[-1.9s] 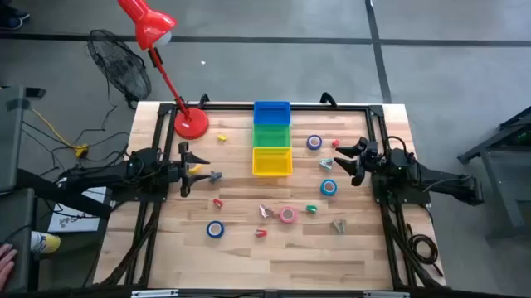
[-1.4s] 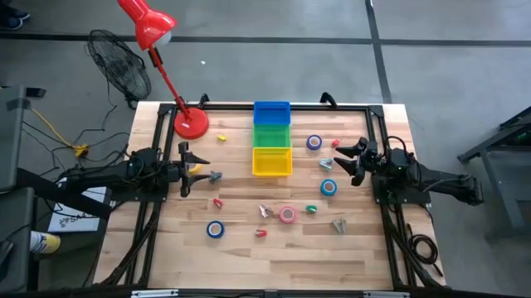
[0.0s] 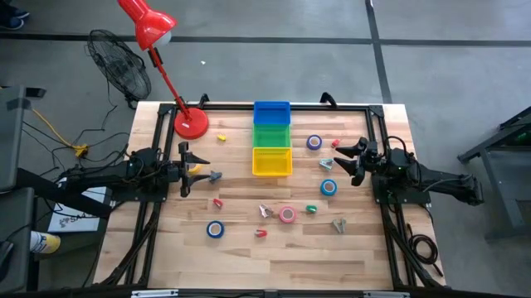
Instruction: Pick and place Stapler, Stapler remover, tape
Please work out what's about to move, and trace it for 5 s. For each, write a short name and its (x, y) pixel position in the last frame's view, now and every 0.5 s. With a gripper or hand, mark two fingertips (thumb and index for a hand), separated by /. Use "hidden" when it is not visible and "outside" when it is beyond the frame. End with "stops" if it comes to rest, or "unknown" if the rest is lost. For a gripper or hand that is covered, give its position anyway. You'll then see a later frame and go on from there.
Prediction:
hand on the right: outside outside outside outside outside outside (186, 296)/(178, 287) (194, 294)/(185, 280) (205, 286)/(197, 272) (210, 285)/(202, 271) (211, 285)/(202, 271)
robot's left gripper: (211, 165)/(211, 177) (211, 164)/(211, 176) (210, 159)/(210, 171) (217, 154)/(217, 166) (233, 145)/(232, 156) (232, 141)/(232, 150) (225, 132)/(223, 142) (222, 129)/(217, 137) (226, 130)/(219, 137) (224, 134)/(217, 140) (220, 137)/(218, 139)

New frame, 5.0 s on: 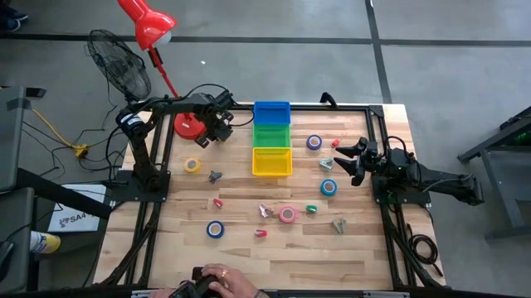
small yellow stapler: hidden hidden hidden (256, 108) (258, 110) (262, 112) (265, 114) (264, 118) stops
hand on the right: (211, 285)/(202, 271) (211, 285)/(203, 271) (217, 281)/(208, 265) (237, 274)/(228, 259) (250, 271)/(241, 256) (258, 270)/(248, 255) (266, 268)/(256, 254) (264, 270)/(252, 256) (255, 276)/(243, 261) (241, 286)/(229, 273) outside
robot's left gripper: (220, 137)/(218, 139) (222, 138)/(220, 141) (234, 120)/(232, 123) (248, 110)/(247, 113) (259, 108)/(259, 111) (261, 112)/(261, 115) (261, 111)/(261, 116) (259, 110)/(259, 117) (242, 115)/(242, 123) (225, 118)/(227, 125) (206, 140)/(210, 147)

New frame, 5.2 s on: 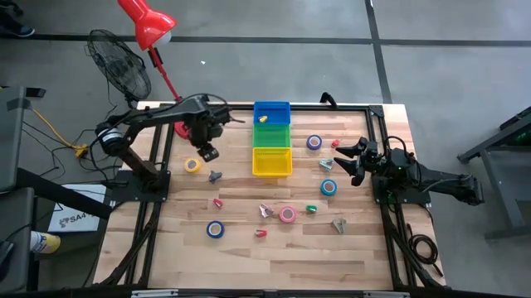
yellow tape roll: (192, 165) (192, 165) (192, 165) (193, 165) (199, 160) (223, 142) (245, 129) (262, 128) (265, 131) (265, 135) (265, 137)
hand on the right: outside outside outside outside outside outside (237, 295)/(235, 286) (255, 293)/(253, 286) (259, 293)/(257, 286) (259, 292)/(256, 286) (250, 294)/(244, 286)
robot's left gripper: (198, 148)/(203, 155) (186, 155)/(191, 162) (185, 159)/(190, 166) (187, 161)/(191, 167) (193, 161)/(194, 162) (220, 136)/(220, 137) (243, 122)/(243, 123) (262, 121)/(262, 123) (263, 127)/(263, 129) (262, 127)/(261, 133) (246, 122)/(246, 129)

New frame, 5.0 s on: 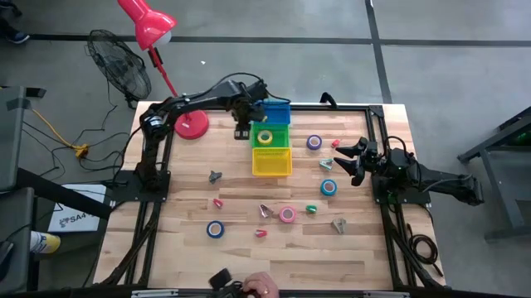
grey staple remover: (215, 176) (215, 176) (215, 176) (213, 176) (213, 177) (214, 177) (183, 183) stops
robot's left gripper: (246, 122)/(246, 129) (228, 134)/(229, 141) (221, 150)/(223, 162) (215, 163)/(217, 176) (211, 172)/(214, 183) (214, 173)/(216, 179) (219, 162)/(220, 163) (203, 164)/(205, 169) (183, 175)/(188, 186) (179, 180)/(185, 190) (181, 183)/(186, 191)

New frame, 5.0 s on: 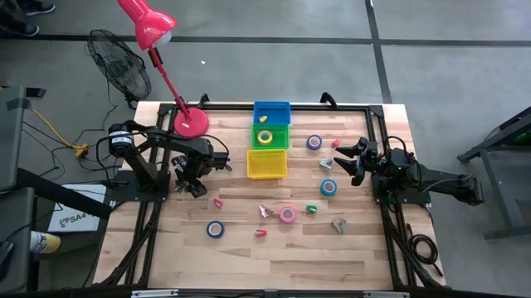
grey staple remover: (180, 185) (193, 181) (208, 172) hidden hidden hidden hidden hidden (256, 168) stops
robot's left gripper: (181, 183)/(186, 191) (187, 186)/(188, 188) (216, 160)/(217, 162) (250, 145)/(250, 147) (253, 143)/(253, 145) (260, 146)/(259, 149) (264, 155)/(263, 157) (266, 162)/(262, 166) (250, 152)/(244, 160) (223, 159)/(218, 167) (220, 174)/(214, 181)

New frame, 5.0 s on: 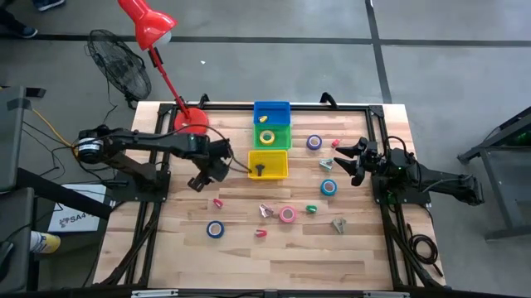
small pink stapler: (217, 203) (217, 203) (217, 203) (217, 203) (217, 203) (218, 203) (218, 203) (219, 202) (219, 201) (220, 199) (228, 187)
robot's left gripper: (220, 174)/(214, 181) (225, 181)/(218, 188) (224, 189)/(216, 195) (220, 195)/(212, 201) (220, 197)/(212, 203) (221, 200)/(213, 206) (220, 199)/(215, 202) (219, 199)/(216, 202) (219, 198)/(216, 202) (220, 196)/(218, 199) (226, 190)/(224, 192)

